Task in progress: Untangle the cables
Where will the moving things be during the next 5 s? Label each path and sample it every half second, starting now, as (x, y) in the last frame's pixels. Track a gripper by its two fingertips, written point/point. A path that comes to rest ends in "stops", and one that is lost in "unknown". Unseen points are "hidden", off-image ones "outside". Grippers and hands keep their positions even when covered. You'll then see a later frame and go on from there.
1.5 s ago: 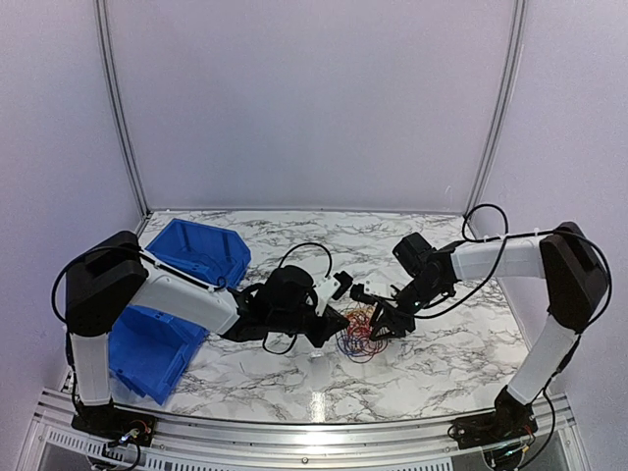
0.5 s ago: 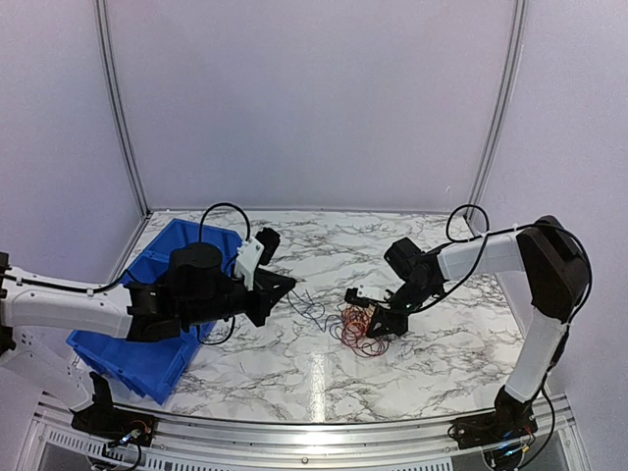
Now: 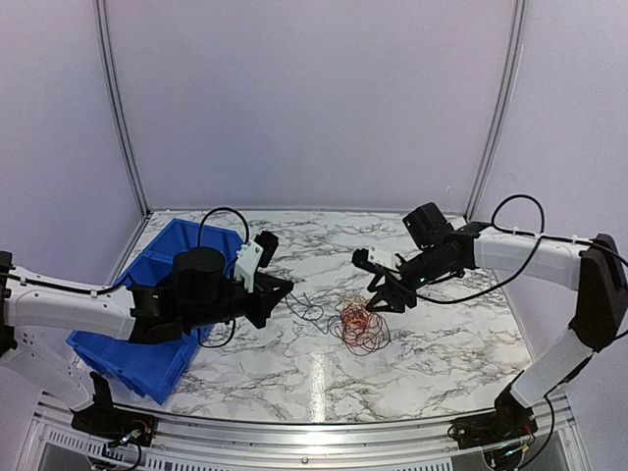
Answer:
blue cable: (313, 313) (298, 298) (283, 283) (227, 235) (183, 207) (119, 187) (196, 209) (219, 214) (213, 202) (203, 211) (210, 244)
red cable: (363, 331) (363, 332) (362, 334) (359, 329) (354, 323) (357, 310) (360, 308) stops
red cable: (362, 328) (362, 330) (362, 332) (359, 327) (354, 321) (356, 308) (359, 306) stops
yellow and red cable bundle: (361, 325) (361, 327) (361, 330) (358, 325) (354, 319) (356, 306) (358, 302) stops
robot's left gripper: (291, 286)/(292, 286) (293, 288)/(294, 288) (230, 234)/(230, 234) (165, 196)/(165, 197) (125, 155)/(125, 155) (87, 79)/(88, 78) (146, 108)/(147, 108) (206, 136)/(206, 136) (188, 93)/(188, 93) (179, 130)/(180, 130) (198, 187)/(198, 188)
robot's right gripper: (367, 310)/(369, 291) (342, 347)/(340, 327) (339, 340)/(339, 340) (333, 330)/(333, 327) (341, 341)/(342, 331) (349, 329)/(351, 320) (362, 331)/(364, 316) (367, 342)/(365, 328) stops

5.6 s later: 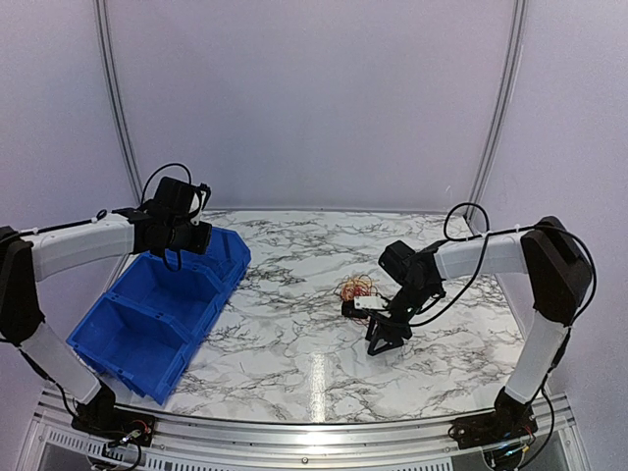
red cable: (361, 305) (361, 305) (362, 305) (366, 306) (366, 306) (366, 306) (366, 306) (368, 314) (365, 321) (341, 308) (281, 276)
red cable: (360, 302) (360, 302) (361, 303) (364, 303) (364, 303) (364, 303) (364, 303) (368, 312) (372, 321) (367, 318) (342, 308)
yellow and red cable bundle: (359, 298) (359, 298) (360, 299) (363, 299) (363, 299) (363, 299) (362, 299) (364, 307) (367, 317) (361, 315) (339, 304)
robot's left gripper: (200, 235)/(201, 235) (192, 238)/(205, 240) (200, 221)/(215, 224) (266, 255)/(279, 262) (326, 289)/(341, 295) (328, 286)/(337, 289) (335, 291)/(335, 291) (335, 308)/(335, 308) (321, 316)/(321, 316) (285, 283)/(285, 283) (171, 222)/(171, 222)
robot's right gripper: (370, 354)/(368, 340) (369, 357)/(367, 343) (369, 354)/(367, 341) (376, 284)/(380, 267) (373, 302)/(383, 283) (375, 304)/(384, 285) (374, 306)/(383, 289) (351, 289)/(362, 261) (353, 319)/(358, 302) (356, 319)/(358, 311) (339, 304)/(341, 295)

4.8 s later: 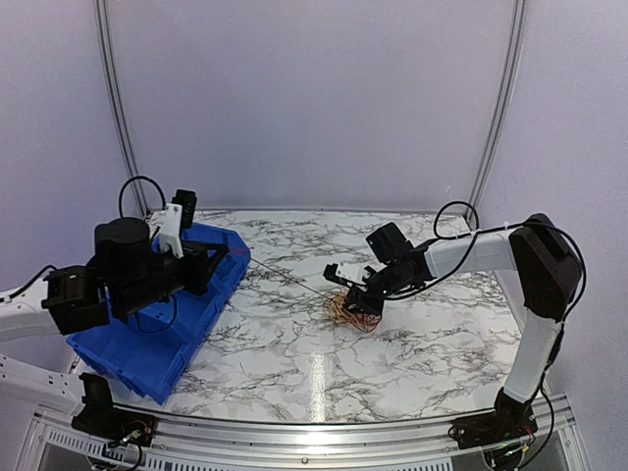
red cable: (319, 292) (277, 277) (286, 286) (290, 296) (292, 308) (281, 308) (213, 272) (145, 235) (94, 208) (140, 238) (158, 274)
red cable: (359, 314) (344, 307) (353, 308) (356, 309) (353, 310) (350, 310) (344, 312) (337, 314) (331, 316) (332, 314) (336, 312)
yellow and red cable bundle: (353, 311) (341, 304) (349, 306) (351, 308) (349, 310) (347, 311) (341, 313) (334, 315) (329, 316) (330, 315) (334, 313)
robot's left gripper: (223, 246)/(223, 246) (117, 190)/(117, 190) (189, 225)/(190, 225) (215, 267)/(232, 271) (265, 299)/(287, 308) (302, 301)/(311, 304) (285, 262)/(286, 262) (186, 190)/(186, 190) (94, 127)/(94, 127) (114, 169)/(114, 169) (139, 215)/(139, 215)
robot's right gripper: (347, 311)/(350, 303) (357, 314)/(361, 304) (369, 302)/(375, 284) (352, 330)/(354, 307) (354, 336)/(356, 314) (353, 335)/(356, 313) (351, 328)/(352, 322) (346, 325)/(347, 322) (346, 325)/(347, 318) (347, 327)/(349, 310) (369, 301)/(377, 269)

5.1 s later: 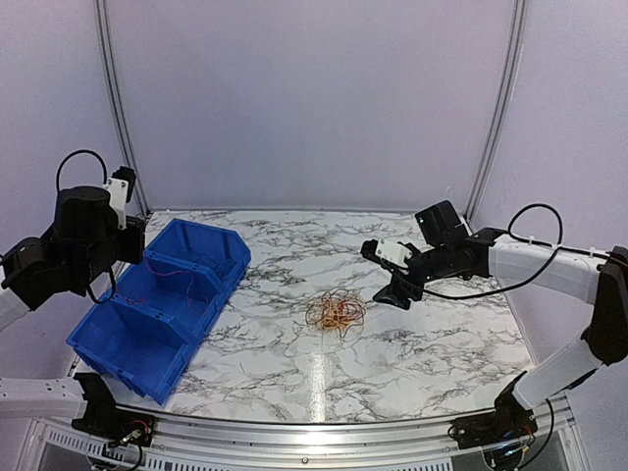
red cable: (163, 285) (170, 299) (184, 304) stops
robot's left gripper: (137, 222)/(138, 222) (140, 247)/(141, 247) (185, 266)/(186, 266) (151, 257)/(151, 257) (140, 256)/(162, 259) (185, 249)/(199, 252) (280, 299)/(297, 306) (323, 290)/(338, 293) (329, 286)/(339, 292) (336, 292)/(340, 294) (328, 288)/(331, 290)
robot's right gripper: (374, 299)/(383, 268) (374, 302)/(382, 272) (373, 307)/(382, 279) (373, 310)/(381, 282) (374, 311)/(381, 283) (371, 296)/(380, 269) (355, 297)/(361, 275) (357, 317)/(363, 296) stops

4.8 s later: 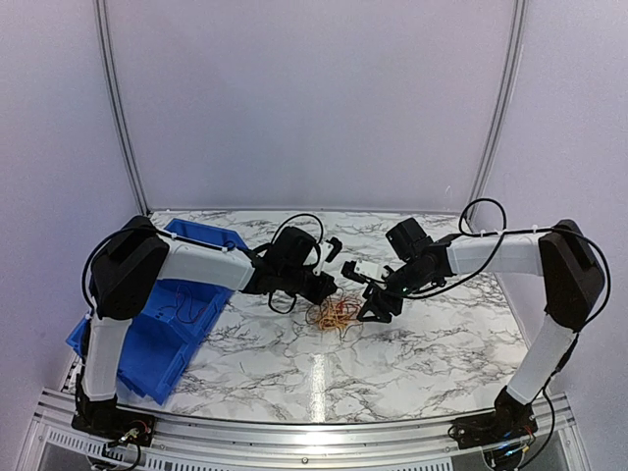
red cable: (337, 311) (337, 311) (336, 311) (338, 310) (346, 309) (331, 304) (298, 252) (292, 279) (299, 302) (294, 299) (276, 261)
yellow and red cable bundle: (336, 313) (336, 313) (336, 313) (337, 315) (347, 320) (339, 330) (339, 324) (338, 324) (337, 324) (338, 327) (348, 330)
robot's left gripper: (334, 290)/(335, 290) (326, 281)/(337, 286) (330, 287)/(335, 289) (330, 290)/(330, 290) (346, 272)/(346, 272) (324, 260)/(324, 260) (263, 162)/(263, 162) (258, 219)/(259, 219) (266, 261)/(266, 261) (257, 262)/(258, 262) (214, 182)/(214, 182)
robot's right gripper: (359, 318)/(365, 297) (360, 319)/(365, 297) (360, 319)/(365, 297) (358, 314)/(366, 293) (344, 299)/(354, 282) (349, 311)/(352, 308) (354, 311)/(356, 308) (356, 310)/(361, 303) (355, 289)/(361, 265) (323, 324)/(328, 301) (340, 321)/(342, 315)

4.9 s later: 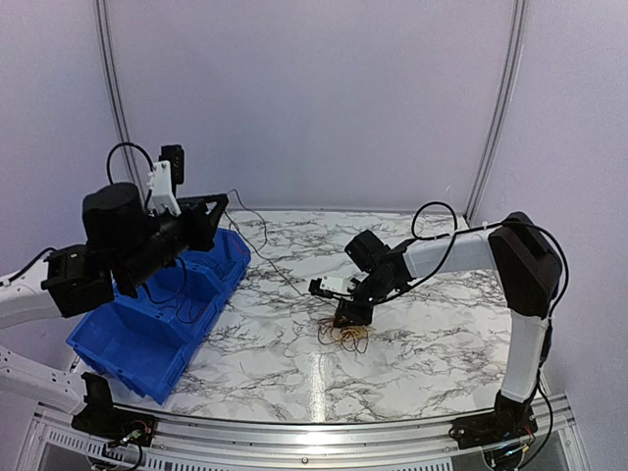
red cable: (282, 267) (236, 218) (139, 211) (155, 259) (140, 241) (145, 189) (168, 200) (150, 247) (162, 278) (172, 298) (176, 304)
yellow and red cable bundle: (344, 333) (375, 307) (385, 301) (389, 296) stops
robot's left gripper: (225, 199)/(225, 199) (137, 147)/(138, 147) (68, 141)/(69, 141) (122, 170)/(122, 170) (106, 153)/(106, 153) (105, 82)/(105, 82) (135, 110)/(135, 110) (115, 153)/(116, 153) (130, 211)/(130, 211) (151, 257)/(152, 257) (146, 275)/(164, 278)
robot's right gripper: (337, 324)/(339, 317) (368, 297)/(371, 292) (380, 288)/(384, 283) (384, 288)/(391, 279) (387, 265)/(403, 245) (387, 272)/(405, 249) (387, 274)/(407, 249) (387, 274)/(406, 249) (386, 279)/(404, 253) stops

